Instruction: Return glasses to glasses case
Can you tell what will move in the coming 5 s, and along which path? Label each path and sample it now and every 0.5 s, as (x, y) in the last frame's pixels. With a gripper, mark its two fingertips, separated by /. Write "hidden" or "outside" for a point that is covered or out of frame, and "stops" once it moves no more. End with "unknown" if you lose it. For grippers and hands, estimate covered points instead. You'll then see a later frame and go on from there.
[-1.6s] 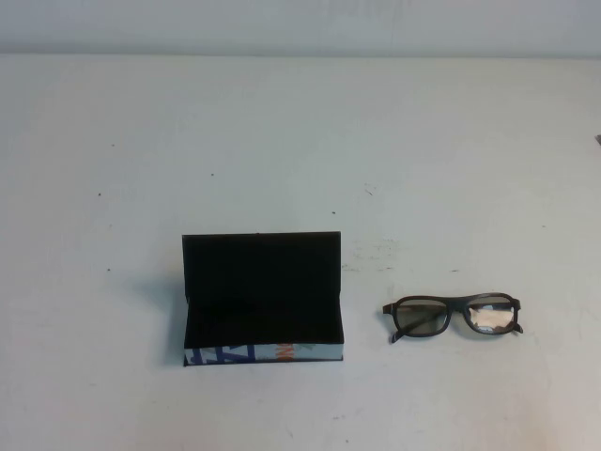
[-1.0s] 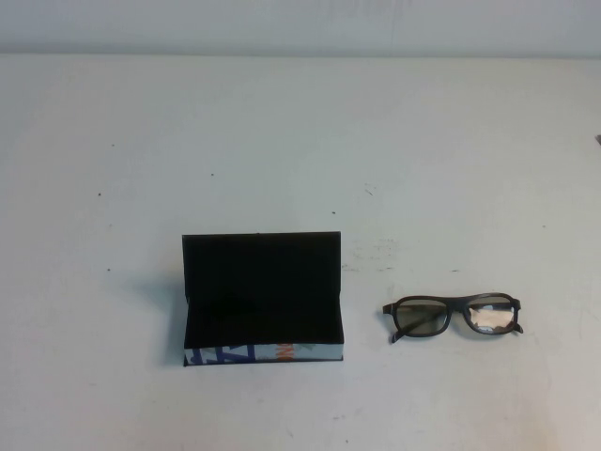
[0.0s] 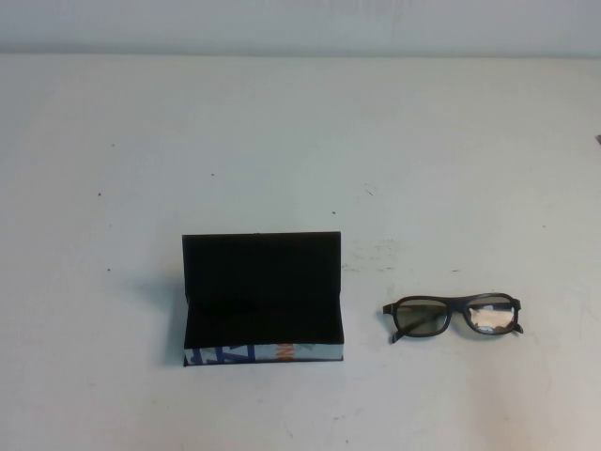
black-framed glasses: (453, 316) (453, 316) (453, 316) (453, 316) (453, 316) (453, 316) (453, 316) (453, 316) (454, 314) (462, 313) (389, 311)
robot's right gripper: outside outside (567, 335)/(567, 335) (491, 317)/(492, 316) (467, 333)/(463, 297) (463, 318)/(454, 283) (464, 330)/(455, 296) (460, 332)/(451, 299) (460, 321)/(455, 304) (466, 315)/(466, 312) (441, 318)/(441, 315)

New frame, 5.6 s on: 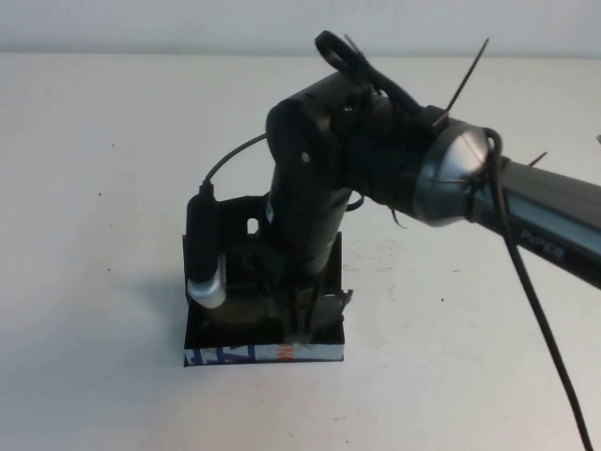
black-framed glasses: (276, 308) (263, 308) (269, 310) (267, 311) (264, 314) (266, 318) stops
robot's right gripper: (278, 306)/(278, 303) (265, 311)/(265, 309) (271, 312)/(271, 310) (271, 312)/(271, 310) (266, 318)/(265, 315) (267, 324)/(267, 322) (268, 324)/(268, 320) (274, 321)/(271, 284) (296, 262)/(300, 242) (325, 244)/(325, 243) (309, 239)/(309, 239)

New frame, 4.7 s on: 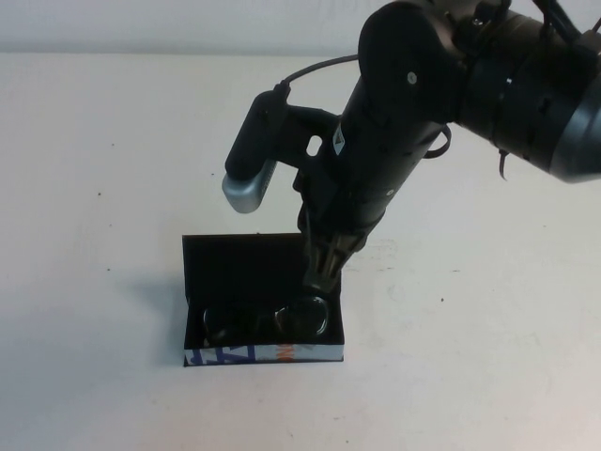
black glasses case with patterned side: (263, 299) (263, 299) (263, 299) (263, 299) (263, 299) (263, 299) (263, 299) (263, 299) (263, 306) (261, 322) (261, 326)
robot's left gripper: outside outside (85, 331)/(85, 331) (244, 357)/(244, 357) (280, 364)/(280, 364) (277, 375)/(277, 375) stops
robot's right gripper: (314, 249)/(315, 248) (299, 222)/(299, 222) (302, 201)/(303, 200) (314, 201)/(314, 201) (294, 182)/(294, 182) (289, 184)/(290, 184) (284, 201)/(285, 201) (283, 227)/(284, 227) (279, 250)/(280, 250) (272, 273)/(273, 273) (253, 278)/(254, 278)

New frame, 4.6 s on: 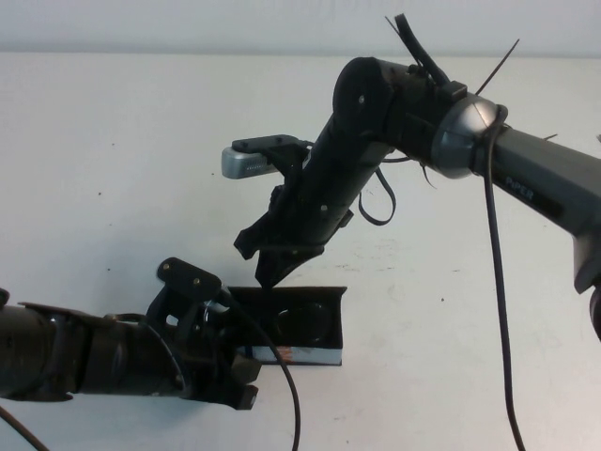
robot's left gripper: (278, 374)/(278, 374) (278, 374)/(278, 374) (274, 383)/(274, 384) (252, 392)/(252, 392) (216, 311)/(216, 311) (10, 258)/(10, 259) outside outside stops
robot's right gripper: (264, 279)/(264, 279) (256, 281)/(257, 281) (281, 329)/(282, 329) (289, 327)/(290, 327) (290, 329)/(290, 329) (294, 248)/(295, 247) (441, 229)/(441, 228) (526, 333)/(527, 333) (580, 309)/(580, 309) outside outside

